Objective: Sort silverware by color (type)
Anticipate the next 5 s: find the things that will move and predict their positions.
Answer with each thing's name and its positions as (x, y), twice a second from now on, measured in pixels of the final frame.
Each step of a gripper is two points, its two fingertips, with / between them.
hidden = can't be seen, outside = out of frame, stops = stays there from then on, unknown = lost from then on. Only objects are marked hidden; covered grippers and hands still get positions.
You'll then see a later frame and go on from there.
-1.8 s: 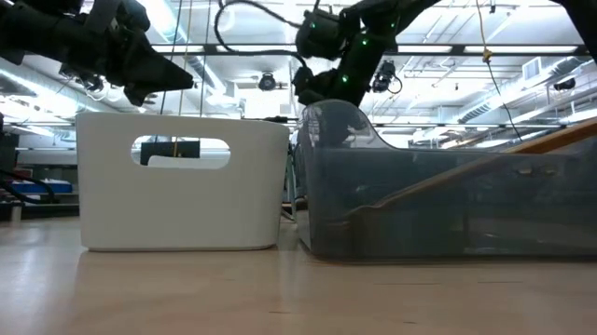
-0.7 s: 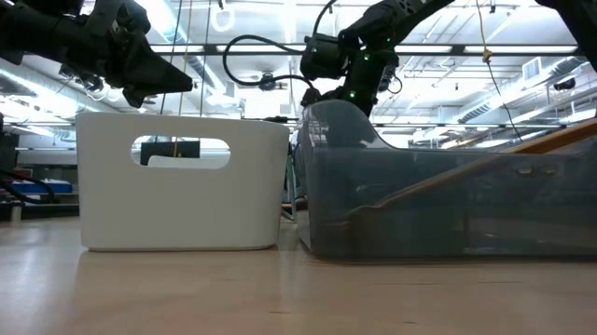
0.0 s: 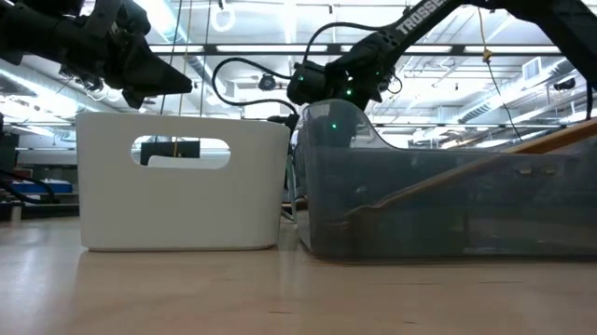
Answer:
teal-handled fork: hidden hidden hidden hidden hidden hidden hidden hidden hidden (242, 88) (231, 69)
robot's right gripper: (300, 197)/(307, 197) (305, 211)/(312, 211) (322, 217)/(327, 215) (327, 219)/(331, 217) (333, 220)/(333, 220) (335, 199)/(336, 199) (329, 188)/(329, 188) (319, 177)/(320, 177) (258, 118)/(259, 119) (229, 84)/(230, 85) (217, 64)/(217, 65)

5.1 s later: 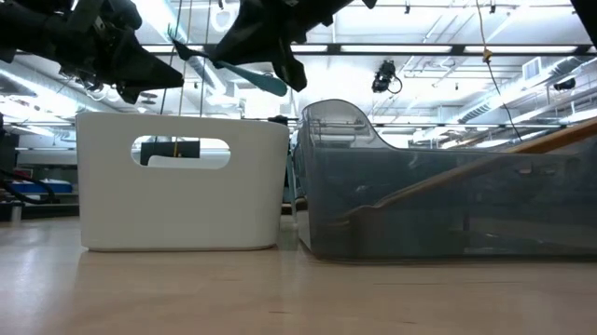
teal-handled fork: (229, 65) (227, 63) (220, 57) (215, 72) (196, 93) (196, 105) (204, 117) (207, 130) (205, 140) (205, 151) (211, 168)
dark green container: (269, 188) (269, 188) (269, 188) (269, 188) (269, 188) (269, 188) (269, 188) (293, 189) (303, 189) (308, 189) (309, 189)
robot's left gripper: (183, 80)/(181, 76) (183, 81)/(181, 77) (183, 81)/(181, 77) (187, 72)/(186, 69) (189, 84)/(188, 81) (189, 88)/(188, 85) (189, 88)/(188, 85) (189, 88)/(188, 85) (188, 90)/(187, 87) (187, 94)/(186, 91) (186, 95)/(186, 92)
robot's right gripper: (215, 61)/(215, 63) (212, 57)/(213, 58) (206, 52)/(207, 53) (203, 51)/(204, 52) (184, 89)/(185, 90) (195, 107)/(196, 108) (197, 112)/(199, 113) (210, 125)/(211, 126) (201, 119)/(202, 120) (205, 152)/(206, 153) (211, 160)/(212, 162)

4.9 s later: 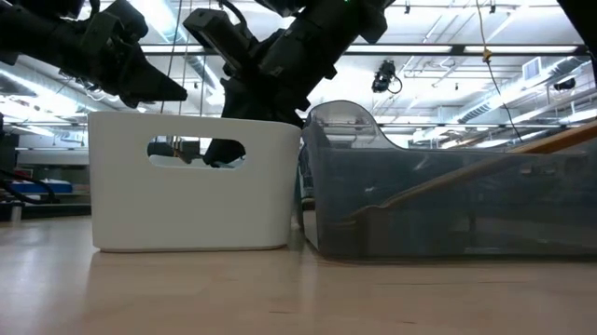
robot's left gripper: (186, 95)/(186, 92) (186, 95)/(186, 92) (187, 94)/(186, 91) (188, 90)/(187, 87) (189, 87)/(188, 84) (191, 83)/(190, 79) stops
robot's right gripper: (211, 160)/(212, 161) (218, 167)/(225, 172) (210, 131)/(220, 141) (253, 91)/(259, 99) (327, 88)/(331, 88) (368, 129)/(371, 127) (401, 148)/(405, 147) (418, 169)/(424, 169) (425, 181)/(430, 181) (426, 183)/(432, 184) (428, 199)/(443, 199)

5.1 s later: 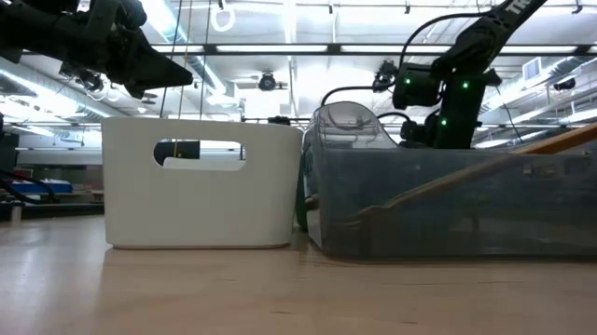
dark green container: (313, 190) (331, 179) (327, 186) (321, 188) (314, 190) (310, 191) stops
robot's right gripper: (426, 203)/(443, 202) (424, 215)/(441, 215) (419, 192)/(435, 194) (441, 207)/(459, 210) (415, 199)/(433, 205) (416, 200)/(435, 206) (424, 204)/(442, 207) (423, 206)/(439, 209) (421, 203)/(434, 205) (421, 208)/(423, 207) (427, 228)/(425, 226)

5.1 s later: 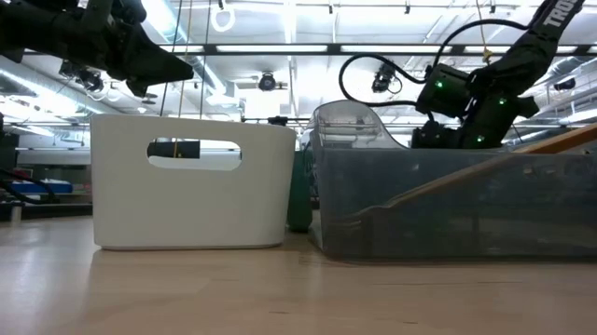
wooden-handled fork: hidden hidden hidden hidden hidden hidden hidden (425, 122) (430, 106) (448, 105) (452, 126)
robot's right gripper: (433, 230)/(431, 228) (460, 223)/(458, 222) (444, 197)/(451, 199) (463, 220)/(472, 217) (471, 226)/(472, 226) (465, 202)/(465, 202) (434, 144)/(434, 144) (409, 126)/(409, 126) (402, 116)/(402, 116) (429, 104)/(429, 104) (420, 138)/(420, 139)

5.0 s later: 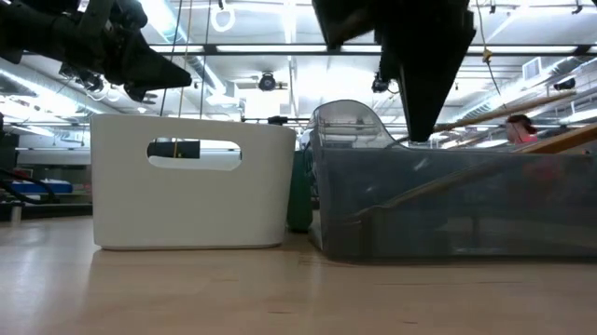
wooden-handled fork: (452, 126) (444, 150) (448, 181) (448, 187) (448, 201) (454, 213) (457, 226) stops
robot's right gripper: (420, 138)/(420, 139) (403, 161)/(403, 161) (415, 193)/(415, 193) (413, 198)/(413, 198) (421, 197)/(420, 198) (417, 196)/(417, 197) (413, 176)/(413, 180) (402, 122)/(401, 129) (383, 117)/(381, 121) (376, 124)/(372, 127) (366, 115)/(364, 118)

